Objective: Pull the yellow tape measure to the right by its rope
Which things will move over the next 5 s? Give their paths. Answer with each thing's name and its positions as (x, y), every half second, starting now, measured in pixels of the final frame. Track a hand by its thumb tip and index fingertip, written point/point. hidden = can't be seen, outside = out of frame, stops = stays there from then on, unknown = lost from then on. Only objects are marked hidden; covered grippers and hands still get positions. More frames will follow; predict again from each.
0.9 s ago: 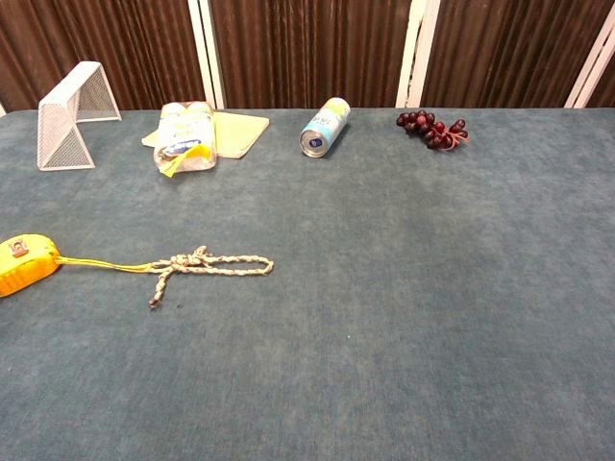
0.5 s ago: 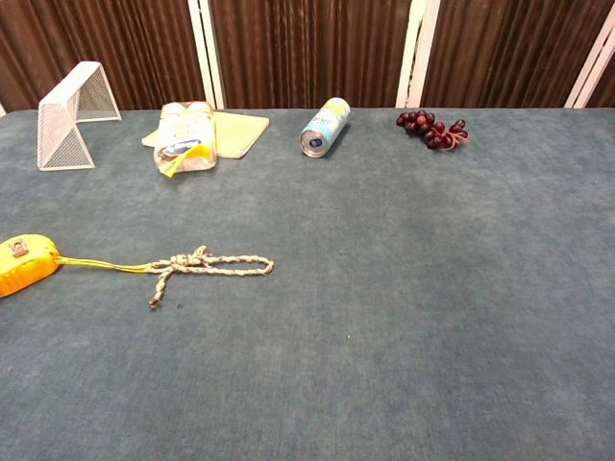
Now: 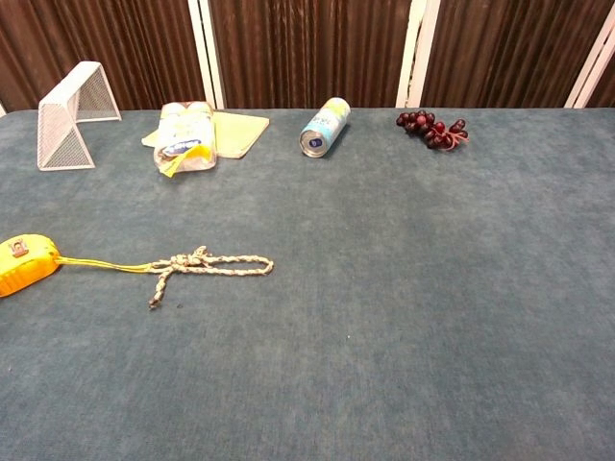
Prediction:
yellow tape measure: (23, 264) (23, 264) (23, 264) (23, 264) (23, 264) (23, 264) (23, 264) (23, 264) (25, 264) (52, 263) (145, 262)
knotted beige rope: (204, 268) (204, 268) (204, 268) (204, 268) (204, 268) (204, 268) (204, 268) (204, 268) (207, 268) (237, 251) (329, 223)
five-fingered robot hand: outside (613, 263)/(564, 210) (487, 263)/(442, 222) (400, 279)/(372, 250) (350, 289)/(330, 266) (313, 289)/(298, 267) (285, 284)/(272, 263) (272, 287)/(262, 266) (274, 281)/(270, 269) (303, 252)/(300, 245) (400, 212)/(396, 205)

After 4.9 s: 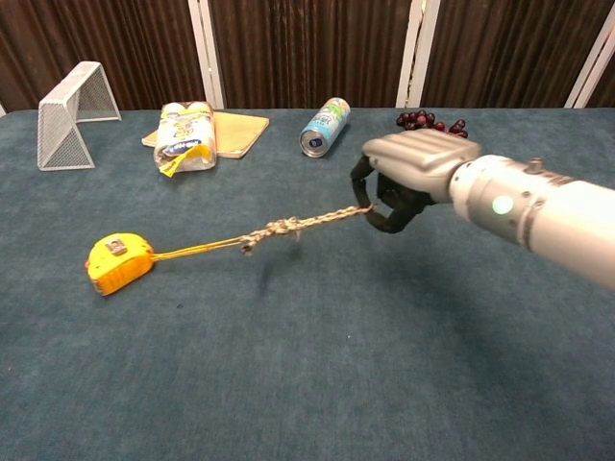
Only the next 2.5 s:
yellow tape measure: (119, 262) (247, 261) (375, 269) (496, 273) stops
knotted beige rope: (301, 225) (444, 214) (579, 206) hidden hidden hidden
five-fingered robot hand: (369, 215)/(366, 208) (524, 198)/(518, 190) outside outside outside outside

